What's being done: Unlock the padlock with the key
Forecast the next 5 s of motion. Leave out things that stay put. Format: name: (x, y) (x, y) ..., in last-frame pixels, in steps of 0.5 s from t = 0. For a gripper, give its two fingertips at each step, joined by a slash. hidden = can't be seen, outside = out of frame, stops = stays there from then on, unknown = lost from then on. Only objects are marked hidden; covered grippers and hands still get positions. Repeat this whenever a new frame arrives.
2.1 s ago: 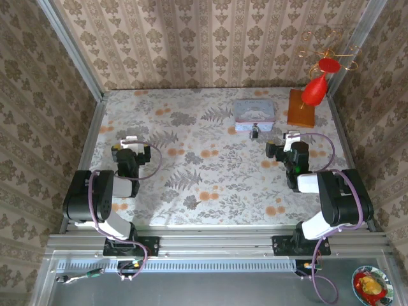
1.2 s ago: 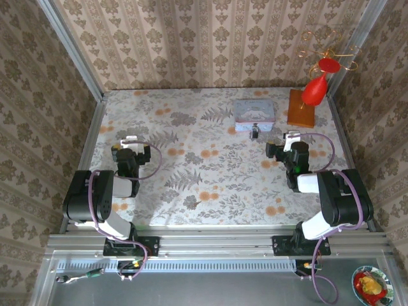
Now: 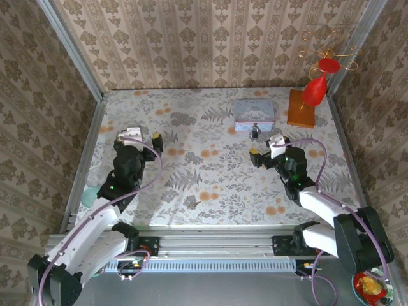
small key: (196, 203) (196, 203) (196, 203) (196, 203) hidden hidden hidden (202, 189) (203, 189) (204, 189) (204, 186)
robot's left gripper: (128, 135)/(154, 134) (132, 150)/(155, 147) (162, 156)/(183, 160) (134, 153)/(159, 153) (124, 158)/(150, 155) (124, 159)/(149, 155) (124, 159)/(149, 155) (131, 158)/(156, 155) (169, 165)/(184, 166) (193, 180)/(205, 183) (198, 179)/(204, 180)
robot's right gripper: (254, 148)/(275, 139) (274, 136)/(294, 142) (258, 150)/(277, 157) (208, 184)/(220, 186) (191, 205)/(200, 207) (193, 206)/(199, 208) (193, 201)/(196, 202) (197, 193)/(198, 193) (207, 188)/(208, 188) (204, 185)/(204, 185) (201, 188)/(201, 187)

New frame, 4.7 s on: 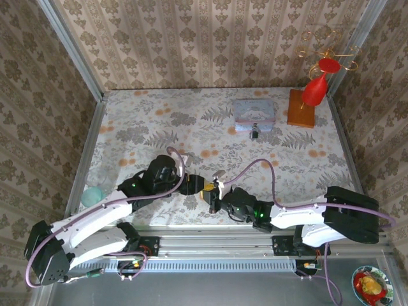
small key: (204, 189) (204, 182) (203, 175) (205, 173) (208, 172) (214, 169) (227, 165) (240, 160) (265, 173) (277, 178) (278, 178)
robot's left gripper: (196, 179)/(205, 181) (201, 180)/(204, 180) (202, 173)/(203, 173) (201, 163)/(202, 163) (209, 162)/(210, 162) (211, 164)/(211, 163) (212, 164)/(213, 164) (205, 157)/(214, 155) (232, 143)/(244, 142) (246, 137)/(259, 138) (249, 131)/(259, 132)
robot's right gripper: (202, 187)/(202, 187) (200, 187)/(201, 187) (206, 180)/(210, 178) (216, 174)/(222, 172) (210, 175)/(213, 175) (208, 173)/(210, 173) (212, 172)/(212, 173) (242, 164)/(243, 164) (273, 178)/(273, 178) (281, 181)/(281, 181) (281, 181)/(282, 181)

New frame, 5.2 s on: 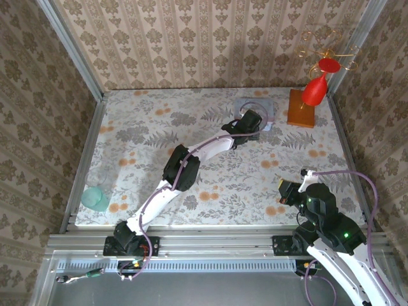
small key: (278, 178) (269, 183) (246, 191) (228, 188) (221, 187) (221, 187) (224, 185) (225, 185) stops
light blue tin box: (254, 114) (241, 122) (211, 146) (206, 160) (208, 162) (211, 161) (213, 160) (214, 159) stops
robot's left gripper: (249, 131)/(255, 131) (236, 139)/(239, 139) (206, 166)/(209, 166) (208, 181)/(210, 180) (212, 182)/(213, 180) (217, 180)/(219, 179) (219, 179)/(221, 178) stops
robot's right gripper: (281, 181)/(282, 181) (273, 184)/(273, 184) (249, 193)/(249, 194) (230, 191)/(231, 191) (223, 192)/(223, 192) (224, 191)/(225, 192) (226, 188)/(227, 189) (228, 188)/(228, 188) stops

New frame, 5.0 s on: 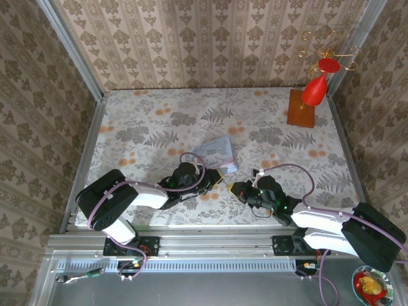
robot's right gripper: (230, 187)/(230, 188) (229, 188)/(229, 188) (229, 188)/(229, 188) (229, 187)/(229, 188) (232, 184)/(232, 184) (231, 184)/(231, 184) (226, 186)/(226, 186) (228, 183)/(228, 184) (230, 182)/(230, 182) (233, 179)/(233, 179) (232, 179)/(232, 180)

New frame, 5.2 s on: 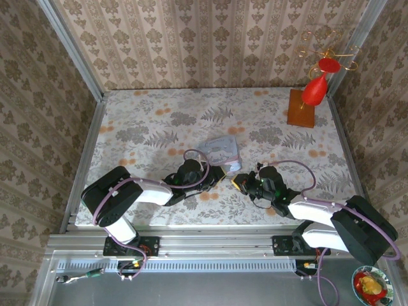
small key: (230, 179) (229, 180) (228, 181) (226, 182) (231, 186) (236, 190) hidden hidden hidden hidden (228, 180)
robot's left gripper: (225, 175)/(226, 173) (224, 176)/(226, 175) (224, 176)/(226, 174) (228, 177)/(229, 176) (225, 178)/(227, 176) (216, 176)/(218, 175) (214, 177)/(216, 176) (215, 176)/(217, 175) (209, 179)/(214, 177) (210, 174)/(217, 176) (221, 173)/(225, 182)
robot's right gripper: (232, 180)/(232, 180) (230, 182)/(230, 183) (229, 184)/(229, 185) (227, 183)/(227, 183) (233, 182)/(234, 183) (240, 186)/(245, 188) (237, 186)/(243, 186) (237, 185)/(238, 185) (241, 185)/(242, 185) (239, 180)/(240, 180) (231, 179)/(232, 179)

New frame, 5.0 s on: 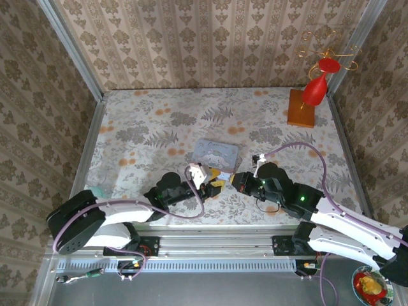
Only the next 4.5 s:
small key: (228, 180) (227, 181) (226, 181) (225, 182) (225, 181) (226, 184) (226, 189) (227, 195) stops
robot's left gripper: (220, 173)/(225, 182) (227, 178)/(229, 184) (227, 180)/(228, 182) (227, 180)/(228, 181) (225, 178)/(225, 178) (222, 188)/(223, 188) (223, 196)/(223, 197) stops
robot's right gripper: (231, 179)/(232, 179) (228, 180)/(228, 180) (228, 178)/(228, 178) (227, 178)/(228, 178) (233, 175)/(240, 175) (236, 190)/(241, 184) (228, 195)/(231, 190) (228, 196)/(229, 193) stops

